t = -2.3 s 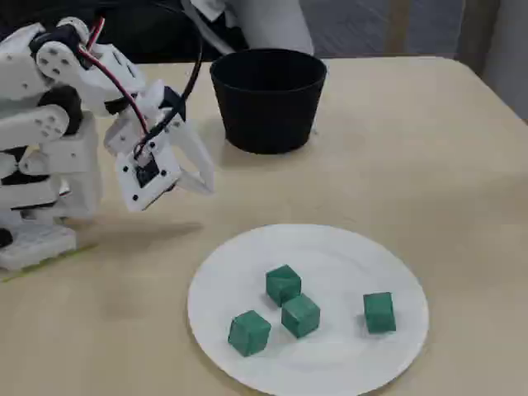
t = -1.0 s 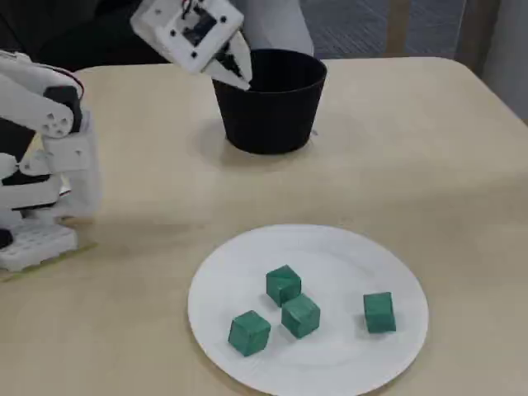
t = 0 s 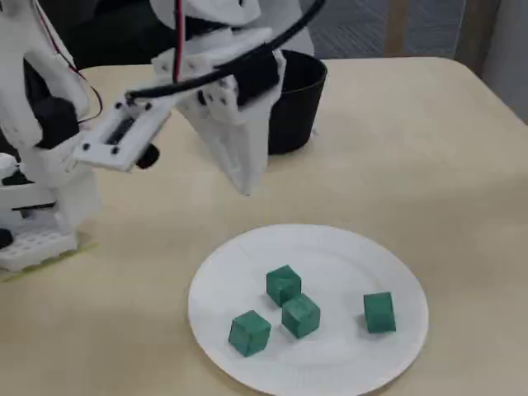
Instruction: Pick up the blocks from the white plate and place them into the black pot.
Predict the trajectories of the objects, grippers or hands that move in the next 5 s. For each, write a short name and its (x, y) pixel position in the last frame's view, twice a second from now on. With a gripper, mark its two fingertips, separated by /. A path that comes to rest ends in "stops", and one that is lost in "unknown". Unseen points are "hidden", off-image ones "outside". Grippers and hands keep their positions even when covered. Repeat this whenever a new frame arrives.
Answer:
green block: (249, 333) (249, 333) (249, 333) (249, 333) (249, 333) (250, 332) (302, 191) hidden hidden hidden hidden
gripper: (249, 195)/(249, 195) (210, 256)/(210, 256) (216, 282)/(254, 311) (216, 297)/(260, 331) (227, 316)/(268, 348) (228, 329)/(243, 343) (302, 232)/(323, 234) (287, 38)/(299, 26) (279, 66)/(288, 55) (280, 78)/(299, 57) (303, 65)/(303, 65)

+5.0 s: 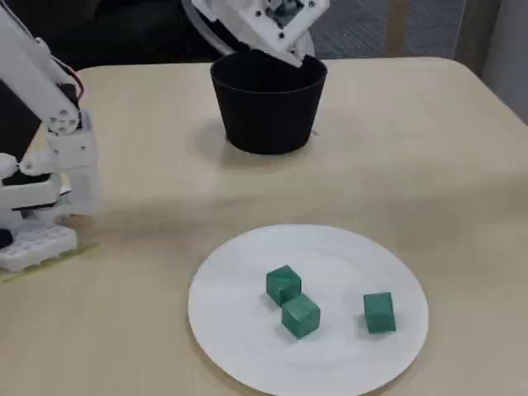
green block: (380, 313) (380, 313) (380, 313) hidden hidden hidden hidden hidden hidden (301, 38) (272, 37)
gripper: (303, 65)/(303, 65) (302, 216)/(302, 216) (318, 283)/(318, 283) (330, 291)/(393, 291) (345, 293)/(426, 296) (342, 304)/(427, 315) (362, 317)/(431, 327) (366, 322)/(388, 327) (433, 268)/(458, 265) (348, 95)/(367, 87) (253, 46)/(262, 35)

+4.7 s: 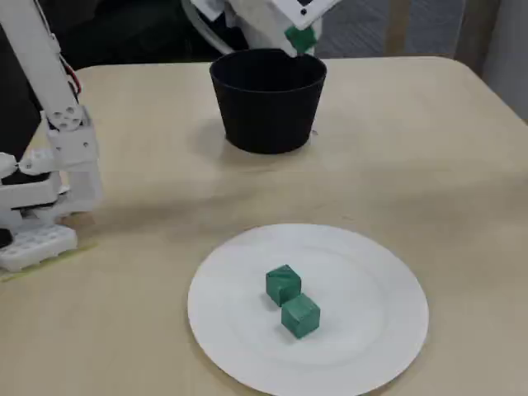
green block: (301, 38) (253, 36) (281, 78) hidden hidden hidden hidden hidden hidden hidden hidden
gripper: (296, 57)/(310, 46) (256, 52)/(264, 40) (274, 70)/(301, 37) (295, 95)/(295, 95) (269, 215)/(269, 215) (275, 278)/(275, 278) (288, 275)/(289, 274) (264, 296)/(321, 286) (259, 302)/(323, 292) (253, 309)/(317, 301) (262, 317)/(283, 315)

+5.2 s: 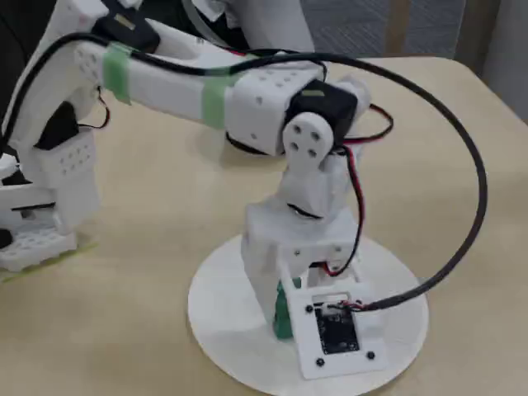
green block: (292, 318) (404, 119) hidden hidden (278, 68) hidden hidden hidden hidden hidden hidden
gripper: (266, 313)/(287, 311) (393, 120)/(415, 108) outside (283, 27)/(292, 15) (270, 76)/(279, 66) (264, 79)/(289, 52) (302, 53)/(302, 53) (286, 177)/(286, 177) (258, 225)/(258, 225) (245, 243)/(274, 277) (261, 268)/(301, 303)

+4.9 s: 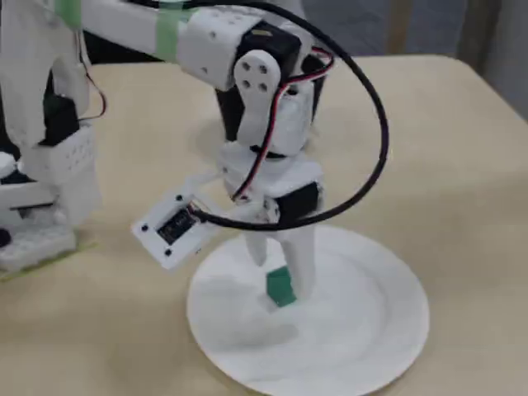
gripper: (254, 264)/(291, 299) (262, 271)/(302, 306) (261, 282)/(274, 294) (393, 206)/(415, 201) outside (281, 50)/(289, 36) (277, 64)/(286, 48) (280, 49)/(282, 46) (290, 96)/(290, 96) (254, 142)/(254, 142) (240, 186)/(240, 186)

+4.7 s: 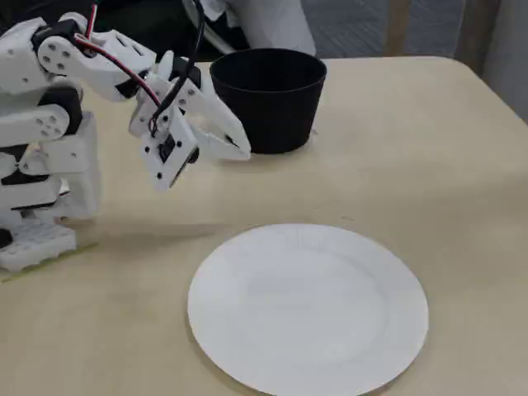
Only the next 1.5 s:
gripper: (245, 163)/(245, 163) (244, 183)/(244, 183) (250, 179)/(250, 179) (253, 175)/(254, 175)

